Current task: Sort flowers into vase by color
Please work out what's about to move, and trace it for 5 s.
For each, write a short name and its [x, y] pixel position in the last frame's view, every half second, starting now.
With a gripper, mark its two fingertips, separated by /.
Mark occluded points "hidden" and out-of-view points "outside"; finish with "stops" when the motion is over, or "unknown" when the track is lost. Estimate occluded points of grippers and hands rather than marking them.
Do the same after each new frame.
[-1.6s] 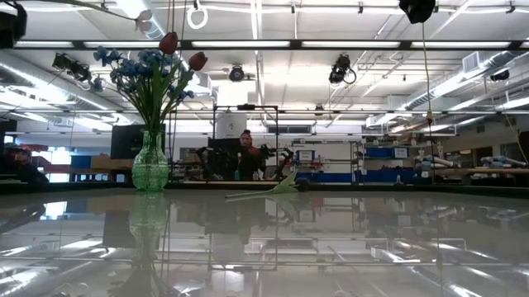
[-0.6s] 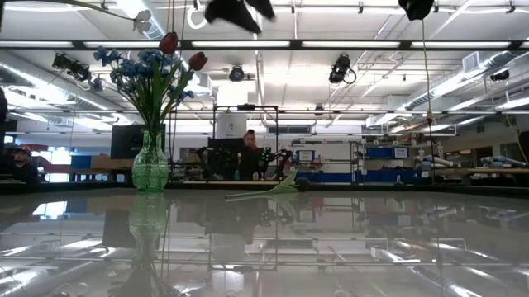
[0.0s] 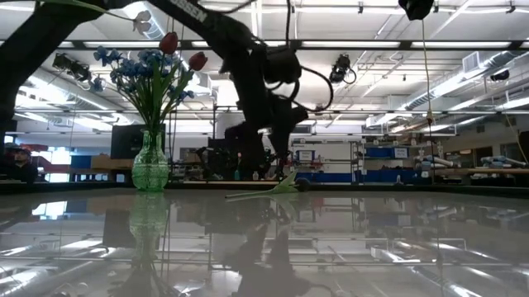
long-stemmed artificial flower: [276, 187] [276, 187] [276, 187] [279, 186] [282, 185] [267, 188] [263, 189] hidden hidden hidden hidden
robot's left gripper: [266, 164]/[285, 162] [268, 184]/[285, 181] [267, 192]/[277, 192] [262, 191]/[263, 191] [256, 189]/[257, 189] [273, 187]/[283, 186] [271, 198]/[280, 198] [259, 156]/[259, 156] [229, 12]/[229, 12] outside outside

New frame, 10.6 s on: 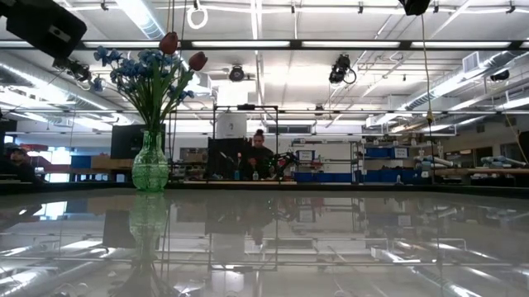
robot's left gripper: [14, 4]/outside outside outside [33, 23]/outside [2, 39]/outside [23, 32]/outside [63, 36]/outside [93, 27]/outside outside outside outside

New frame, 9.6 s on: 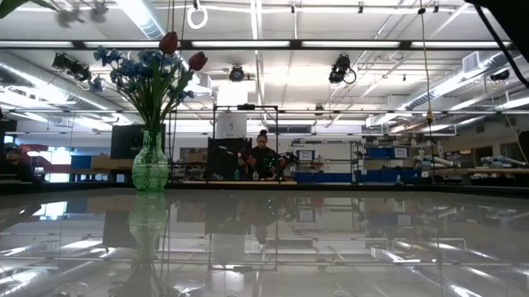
robot's left gripper: outside outside outside [74, 30]/[74, 30] [68, 13]/[68, 13] outside outside outside [14, 10]/[14, 10] [52, 22]/[52, 22] [68, 18]/[68, 18]

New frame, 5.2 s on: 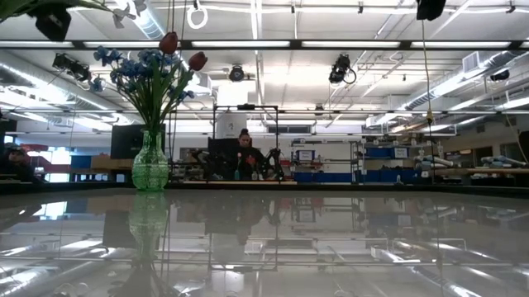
robot's left gripper: [77, 7]/[77, 7] [92, 7]/[92, 7] [111, 37]/[111, 37] [109, 70]/[109, 70] [102, 63]/[102, 63] [101, 63]/[101, 63] [109, 61]/[109, 61] [110, 64]/[110, 64] [109, 65]/[109, 65] stops
robot's right gripper: outside outside outside outside outside [399, 40]/[399, 40] [398, 50]/[398, 50] [402, 50]/[402, 50] [413, 55]/[413, 55] [415, 66]/[415, 66] [412, 67]/[409, 71]

